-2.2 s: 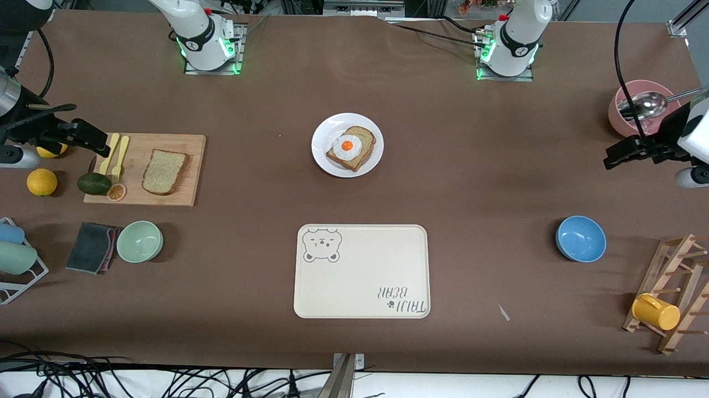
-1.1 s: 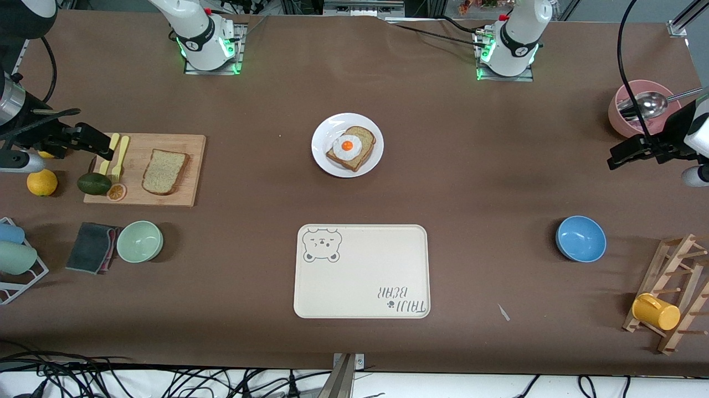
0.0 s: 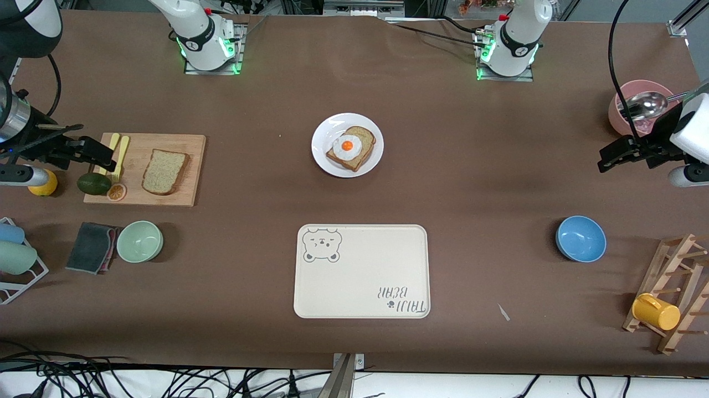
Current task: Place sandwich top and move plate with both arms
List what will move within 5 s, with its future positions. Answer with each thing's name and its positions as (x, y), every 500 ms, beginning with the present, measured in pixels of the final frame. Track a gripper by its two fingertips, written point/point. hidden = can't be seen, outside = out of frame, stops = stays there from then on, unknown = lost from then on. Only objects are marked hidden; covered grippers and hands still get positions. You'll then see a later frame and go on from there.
plain bread slice: (164, 171) (164, 171) (164, 171) (164, 171) (164, 171) (164, 171) (164, 171) (164, 171) (164, 170) (163, 170) (219, 169)
robot's right gripper: (71, 167)/(113, 168) (85, 190)/(125, 192) (102, 201)/(140, 202) (138, 196)/(170, 201) (148, 182)/(175, 189) (161, 179)/(183, 185) (166, 178)/(185, 184) (171, 180)/(179, 182) (169, 179)/(174, 181) (170, 180)/(173, 181) (220, 177)/(223, 178)

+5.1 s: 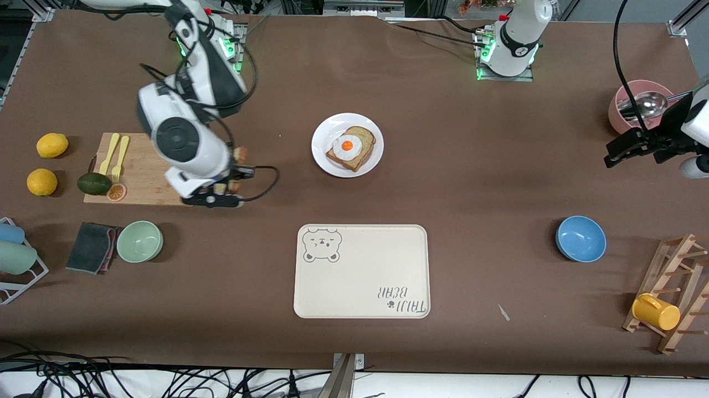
plain bread slice: (227, 169) hidden hidden hidden hidden hidden hidden (343, 148) stops
robot's right gripper: (232, 176)/(235, 176) (312, 159)/(315, 159) (336, 154)/(339, 155) (345, 155)/(348, 156) (345, 148)/(348, 149) (349, 151)/(351, 152) (346, 146)/(358, 152) (335, 152)/(362, 166) (281, 184)/(313, 196) (218, 198)/(254, 207) (129, 178)/(169, 184)

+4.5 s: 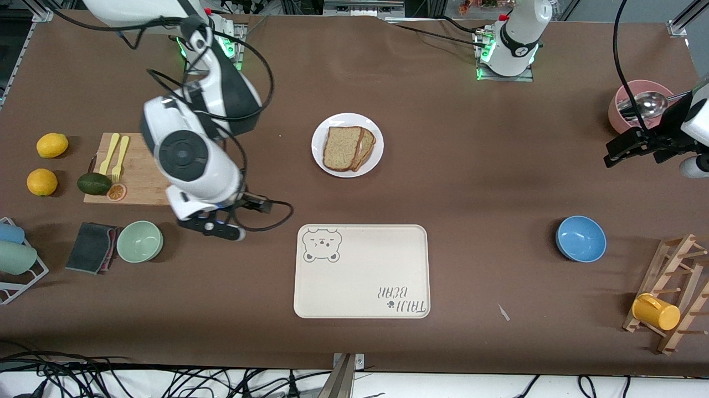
robot's left gripper: (608, 162)/(654, 159) (608, 162)/(654, 159) (607, 168)/(651, 163) (596, 177)/(638, 171) (556, 198)/(588, 192) (491, 195)/(515, 190) (430, 166)/(453, 165) (394, 151)/(416, 151) (377, 147)/(397, 150) (373, 150)/(392, 156) (370, 155)/(387, 162)
robot's right gripper: (224, 198)/(259, 207) (134, 181)/(174, 187) (86, 143)/(126, 152) (72, 121)/(115, 131) (69, 130)/(113, 139) (75, 134)/(118, 141) (74, 135)/(117, 142) (76, 135)/(118, 141) (77, 137)/(120, 142) (80, 140)/(123, 145) (81, 143)/(123, 148)

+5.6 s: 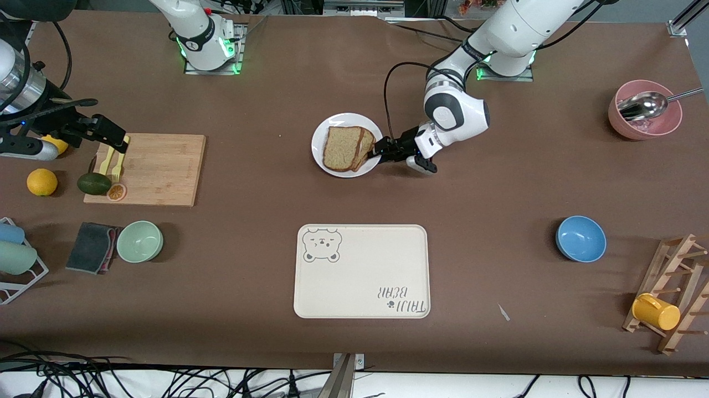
plain bread slice: (343, 148) (343, 149) (339, 154) (337, 159) (334, 172) (332, 194) (339, 231) (347, 264) (355, 272) (360, 276) (362, 277)
white plate: (347, 145) (346, 145) (342, 145) (341, 150) (339, 163) (337, 184) (342, 220) (351, 254) (359, 261) (364, 264) (365, 266)
toast with fried egg: (351, 148) (351, 148) (347, 149) (346, 155) (344, 167) (342, 188) (348, 224) (356, 257) (363, 264) (368, 268) (370, 270)
robot's left gripper: (368, 156)/(378, 161) (368, 155)/(373, 157) (368, 155)/(369, 156) (366, 159)/(368, 160) (365, 172)/(366, 172) (364, 191)/(365, 191) (374, 229)/(375, 229) (382, 259)/(383, 259) (389, 266)/(390, 266) (393, 267)/(394, 268) (393, 269)/(398, 269)

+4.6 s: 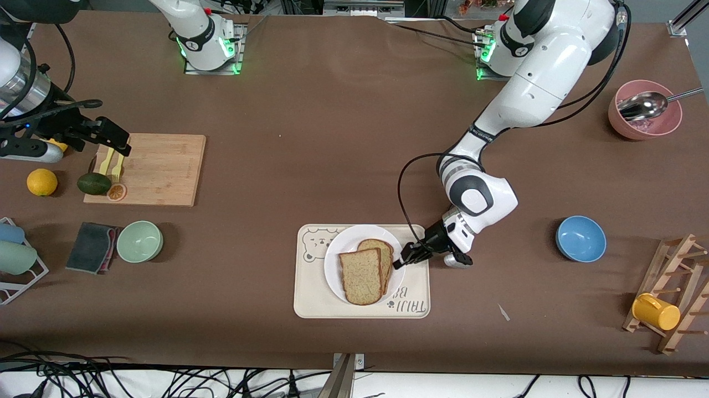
robot's left gripper: (393, 267)/(394, 268) (393, 268)/(400, 270) (395, 271)/(407, 274) (401, 275)/(418, 277) (411, 267)/(431, 270) (444, 252)/(468, 251) (520, 237)/(553, 232) (586, 204)/(622, 196) (622, 154)/(662, 145) (609, 140)/(651, 131) (600, 138)/(642, 135)
robot's right gripper: (85, 148)/(127, 152) (87, 150)/(129, 154) (87, 150)/(129, 154) (86, 153)/(128, 157) (92, 154)/(134, 158) (105, 149)/(148, 154) (72, 148)/(115, 153) (61, 150)/(104, 156) stops

